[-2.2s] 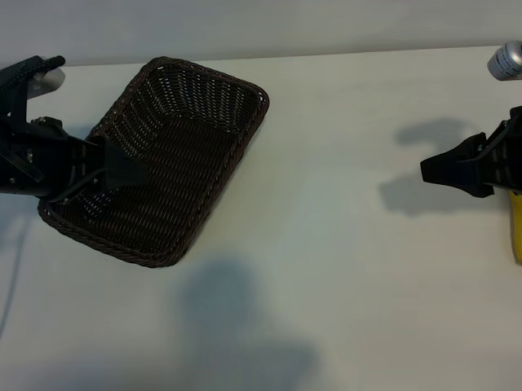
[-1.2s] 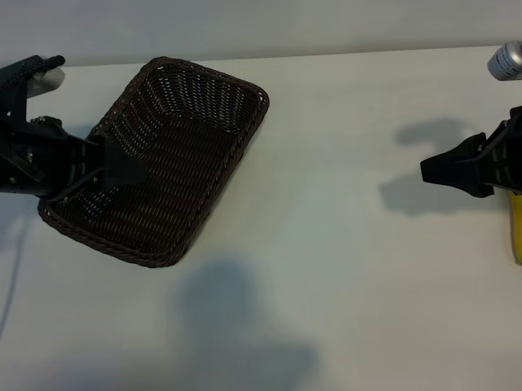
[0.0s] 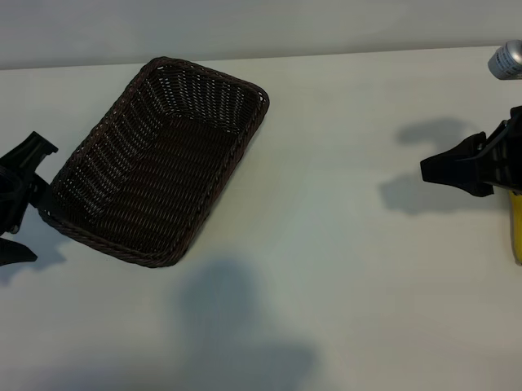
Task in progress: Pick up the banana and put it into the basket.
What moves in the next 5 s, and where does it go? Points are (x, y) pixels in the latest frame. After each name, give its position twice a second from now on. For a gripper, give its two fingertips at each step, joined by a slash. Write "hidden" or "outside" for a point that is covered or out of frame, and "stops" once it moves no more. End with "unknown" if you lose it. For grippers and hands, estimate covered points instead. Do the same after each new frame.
dark brown wicker basket: (157, 163) (157, 163) (157, 163) (157, 163) (157, 162) (159, 159) (182, 137) (216, 134) (238, 154) (257, 167) (273, 176)
robot's left gripper: (29, 252)/(60, 214) (42, 255)/(72, 218) (52, 250)/(80, 214) (65, 248)/(91, 214) (78, 247)/(95, 220) (83, 237)/(90, 226) (86, 207)/(94, 197) (102, 156)/(113, 149) (142, 143)/(153, 141) (176, 154)/(186, 153) (179, 159)/(189, 158)

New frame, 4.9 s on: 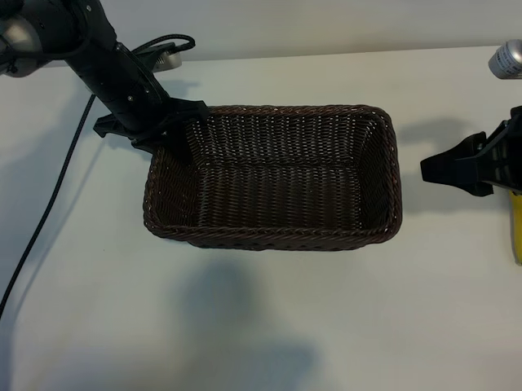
robot's left gripper: (179, 159)/(189, 158) (180, 154)/(189, 153) (179, 157)/(188, 157) (182, 162)/(193, 162) (151, 151)/(185, 151) (102, 116)/(141, 119) outside/(25, 97) outside outside outside outside

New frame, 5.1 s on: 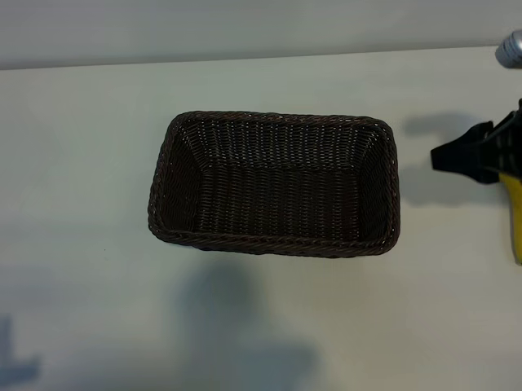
yellow banana: (512, 189) (512, 189) (512, 189) (513, 187) (514, 182) (515, 176) (488, 129) (364, 133) (288, 151) (270, 180) (269, 194)
robot's right gripper: (437, 159)/(467, 154) (485, 133)/(520, 128) outside (510, 175)/outside (499, 197)/outside (509, 192)/outside (498, 136)/outside (376, 128)/(401, 114) (266, 163)/(275, 133) (266, 181)/(274, 155) (260, 184)/(278, 147)

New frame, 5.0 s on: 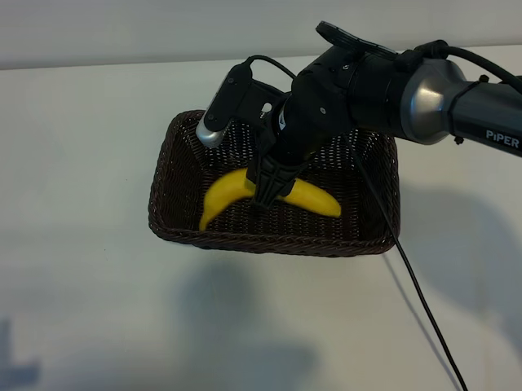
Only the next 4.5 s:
robot's right gripper: (260, 183)/(276, 147) (272, 178)/(299, 147) (332, 101)/(367, 80) (520, 73)/outside outside outside outside outside outside outside

